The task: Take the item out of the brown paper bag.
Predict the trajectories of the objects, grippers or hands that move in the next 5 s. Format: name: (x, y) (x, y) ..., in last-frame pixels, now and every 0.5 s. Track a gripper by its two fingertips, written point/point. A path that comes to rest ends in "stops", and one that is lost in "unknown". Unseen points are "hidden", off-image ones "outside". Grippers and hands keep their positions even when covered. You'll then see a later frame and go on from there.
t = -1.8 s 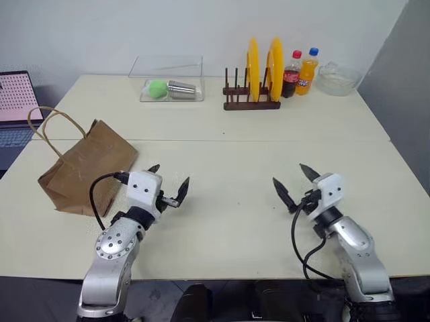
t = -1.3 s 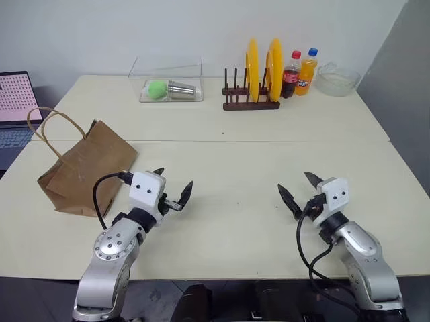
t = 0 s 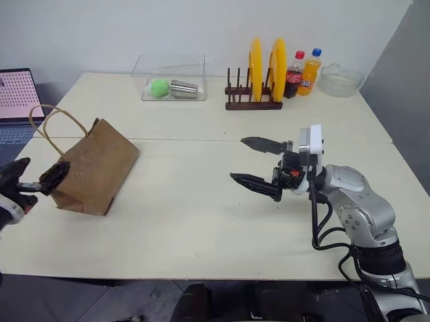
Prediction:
brown paper bag: (88, 168) (86, 168) (85, 168) (89, 163) (143, 134) (190, 132) (218, 131) (227, 131) (238, 130) (237, 133) (232, 135)
left gripper: (30, 158)/(69, 162) (45, 143)/(77, 147) (48, 124)/(73, 127) (63, 105)/(70, 108) (128, 74)/(131, 77) (201, 75)/(204, 78) (236, 76)/(239, 79) (243, 68)/(246, 70) (248, 70)/(250, 73) (248, 79)/(251, 82) (241, 83)/(246, 92)
right gripper: (230, 174)/(241, 140) (226, 175)/(237, 138) (225, 176)/(235, 138) (224, 177)/(234, 139) (236, 185)/(248, 152) (250, 196)/(267, 167) (263, 199)/(284, 173) (267, 200)/(289, 175) (268, 200)/(291, 175) (267, 197)/(290, 173) (266, 193)/(289, 169)

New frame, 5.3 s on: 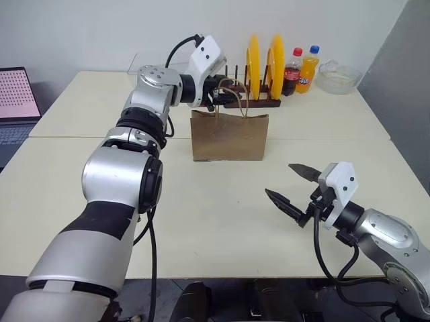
brown paper bag: (228, 135) (228, 135) (228, 135) (228, 135) (228, 135) (227, 136) (225, 139) (224, 146) (223, 157) (226, 173) (230, 174)
left gripper: (234, 82)/(242, 97) (217, 83)/(228, 111) (208, 82)/(218, 111) (184, 105)/(200, 128) (159, 140)/(187, 154) (177, 156)/(205, 178) (188, 167)/(213, 194) (192, 186)/(211, 216) (192, 200)/(205, 235) (189, 198)/(194, 236) (212, 195)/(206, 234)
right gripper: (265, 188)/(288, 165) (263, 184)/(287, 159) (264, 184)/(287, 158) (263, 169)/(285, 141) (259, 137)/(279, 107) (252, 99)/(264, 78) (251, 121)/(258, 108) (249, 135)/(254, 125) (248, 153)/(253, 142) (248, 167)/(254, 158) (253, 205)/(255, 184)

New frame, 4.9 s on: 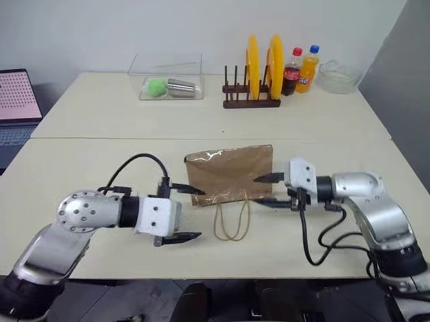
brown paper bag: (230, 174) (230, 174) (231, 171) (233, 165) (234, 158) (235, 158) (236, 157) (236, 150) (237, 149) (235, 160) (234, 160)
left gripper: (206, 193)/(202, 233) (235, 203)/(222, 236) (246, 197)/(238, 217) (250, 179)/(245, 190) (253, 160)/(253, 163) (252, 146)/(252, 149) (251, 110)/(251, 113) (249, 83)/(250, 85) (247, 81)/(248, 84) (256, 111)/(257, 113) (254, 107)/(255, 110)
right gripper: (253, 200)/(253, 180) (254, 227)/(261, 199) (250, 232)/(256, 204) (240, 233)/(242, 208) (230, 233)/(227, 212) (232, 228)/(232, 225) (238, 228)/(238, 226) (238, 231)/(238, 228) (243, 230)/(243, 222) (253, 223)/(253, 202) (222, 185)/(226, 165)

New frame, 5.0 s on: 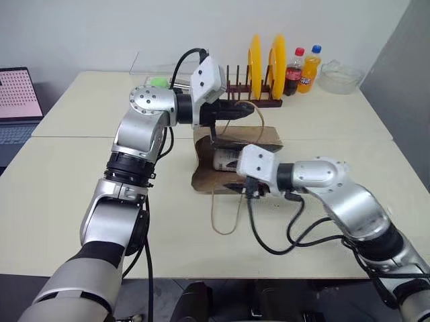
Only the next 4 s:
brown paper bag: (234, 160) (233, 158) (234, 160) (230, 158) (227, 149) stops
white labeled jar: (232, 161) (230, 160) (230, 165) (226, 163) (232, 146) (305, 112) (304, 136) (302, 150) (309, 142)
left gripper: (254, 107)/(255, 110) (258, 105)/(259, 107) (259, 104)/(259, 107) (248, 105)/(249, 108) (241, 100)/(243, 103) (241, 99)/(242, 101) stops
right gripper: (222, 185)/(226, 165) (217, 177)/(221, 150) (221, 176)/(223, 155) (219, 176)/(220, 154) (225, 165)/(230, 129) (296, 127)/(306, 105) (296, 147)/(305, 128) (296, 158)/(303, 140) (278, 152)/(300, 120)

